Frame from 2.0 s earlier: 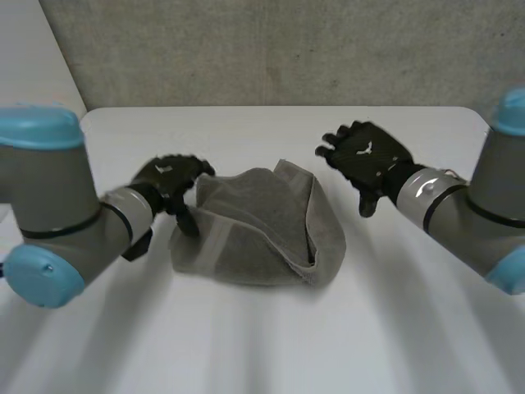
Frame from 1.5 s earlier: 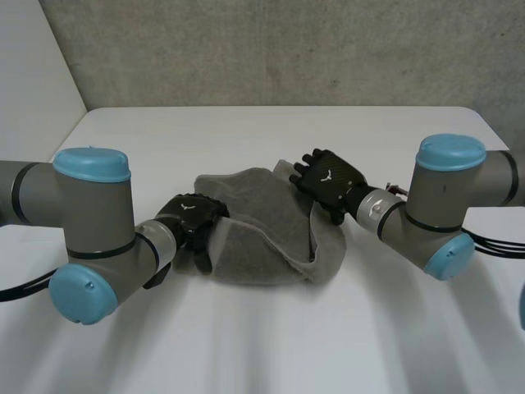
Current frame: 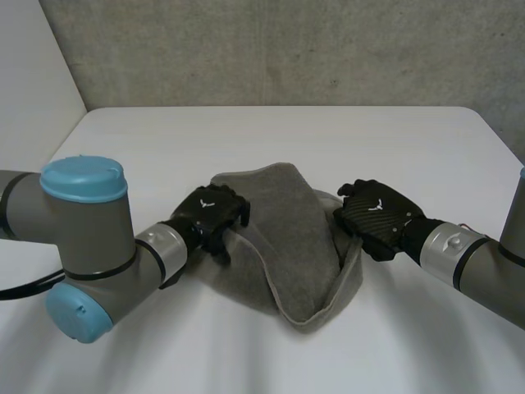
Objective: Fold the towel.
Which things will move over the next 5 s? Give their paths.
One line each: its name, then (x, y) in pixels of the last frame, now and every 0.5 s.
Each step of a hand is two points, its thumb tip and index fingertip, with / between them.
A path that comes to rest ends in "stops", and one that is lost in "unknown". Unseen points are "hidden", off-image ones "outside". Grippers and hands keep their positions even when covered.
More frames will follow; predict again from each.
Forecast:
gray towel: (278, 246) (277, 251) (262, 243) (285, 71) (264, 224) (261, 226) (258, 228) (254, 230) (245, 225) (242, 220) (249, 231)
left robot hand: (225, 262)/(244, 223) (221, 263)/(237, 241) (193, 222)/(203, 199) (127, 22)/(139, 4) (162, 244)/(174, 216) (151, 240)/(164, 214) (141, 236)/(154, 213) (130, 231)/(144, 211) (104, 221)/(113, 203) (82, 209)/(89, 193) (98, 190)/(107, 175)
right robot hand: (364, 245)/(336, 217) (369, 245)/(343, 218) (367, 225)/(336, 202) (392, 29)/(381, 0) (368, 254)/(347, 228) (366, 258)/(346, 234) (364, 262)/(344, 240) (362, 266)/(343, 246) (391, 238)/(377, 220) (433, 197)/(420, 180) (414, 173)/(400, 158)

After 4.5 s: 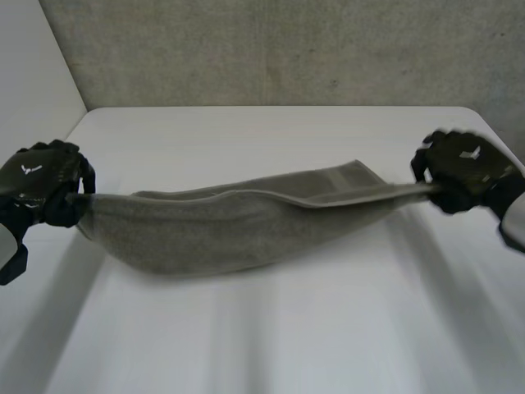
gray towel: (242, 220) (249, 231) (249, 70) (259, 135) (269, 200) (274, 223) (278, 216) (280, 215) (278, 218) (278, 223) (281, 231)
left robot hand: (82, 209)/(89, 193) (98, 190)/(107, 175) (53, 0)/(66, 0) (88, 79)/(99, 73) (122, 158)/(133, 146) (154, 185)/(163, 172) (165, 184)/(173, 167) (160, 197)/(170, 159) (159, 222)/(171, 164) (168, 234)/(182, 170) (178, 234)/(194, 168)
right robot hand: (433, 197)/(420, 180) (414, 173)/(400, 158) (451, 0)/(435, 0) (449, 74)/(433, 69) (448, 148)/(432, 139) (423, 174)/(409, 159) (421, 192)/(406, 162) (433, 215)/(410, 162) (436, 235)/(417, 197) (401, 237)/(382, 204) (349, 231)/(317, 178)

